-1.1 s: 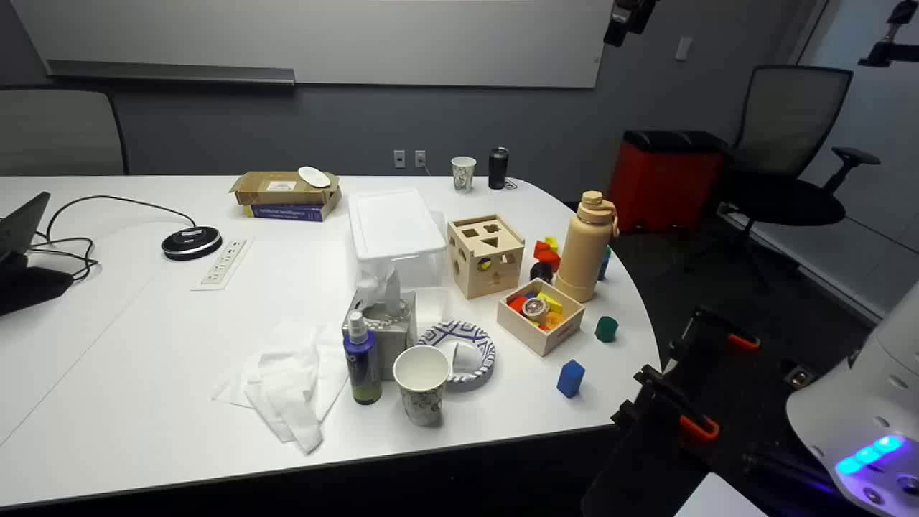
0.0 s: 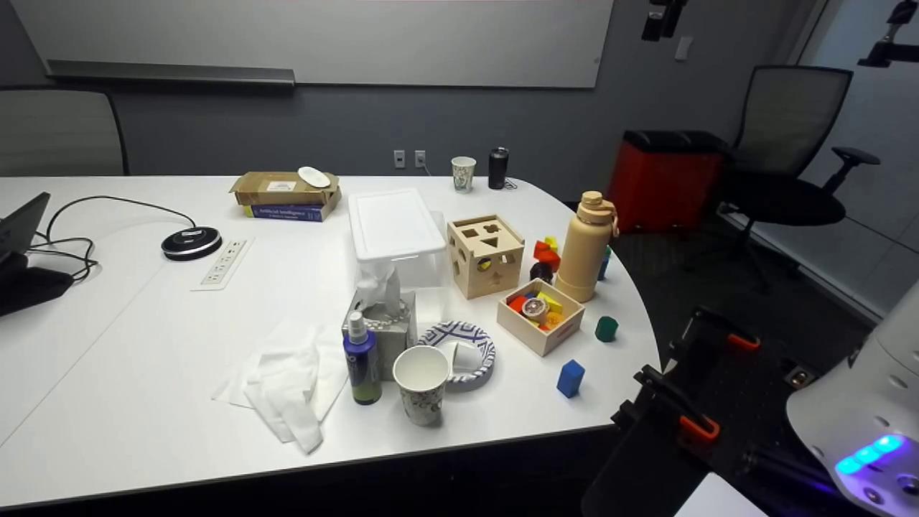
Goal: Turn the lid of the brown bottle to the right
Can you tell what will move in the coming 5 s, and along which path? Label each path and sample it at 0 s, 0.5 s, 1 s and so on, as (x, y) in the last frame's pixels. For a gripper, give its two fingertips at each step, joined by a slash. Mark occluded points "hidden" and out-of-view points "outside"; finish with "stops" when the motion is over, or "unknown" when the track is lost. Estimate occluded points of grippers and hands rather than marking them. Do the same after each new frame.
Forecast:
gripper: (663, 37)/(650, 40) (643, 81)/(627, 86) (616, 140)/(602, 148) (609, 172)/(596, 181) (607, 181)/(598, 193) (600, 192)/(593, 203) (597, 196)/(594, 203) (598, 196)/(593, 203) (600, 195)/(592, 203) (600, 196)/(589, 203) (597, 196)/(583, 202)

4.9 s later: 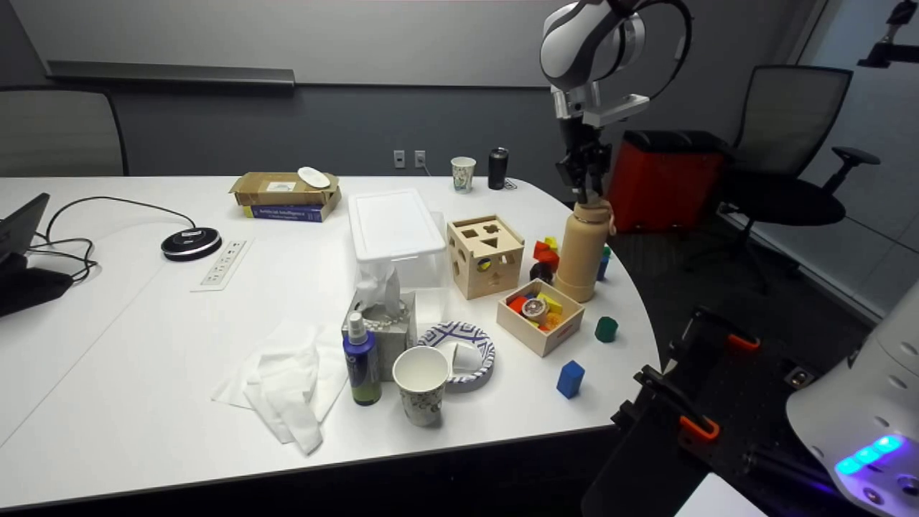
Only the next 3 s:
gripper: (598, 196)/(584, 203) (598, 196)/(581, 202) (597, 197)/(579, 202) (593, 197)/(574, 201) (595, 200)/(575, 204) (607, 196)/(567, 204) (598, 180)/(557, 187)

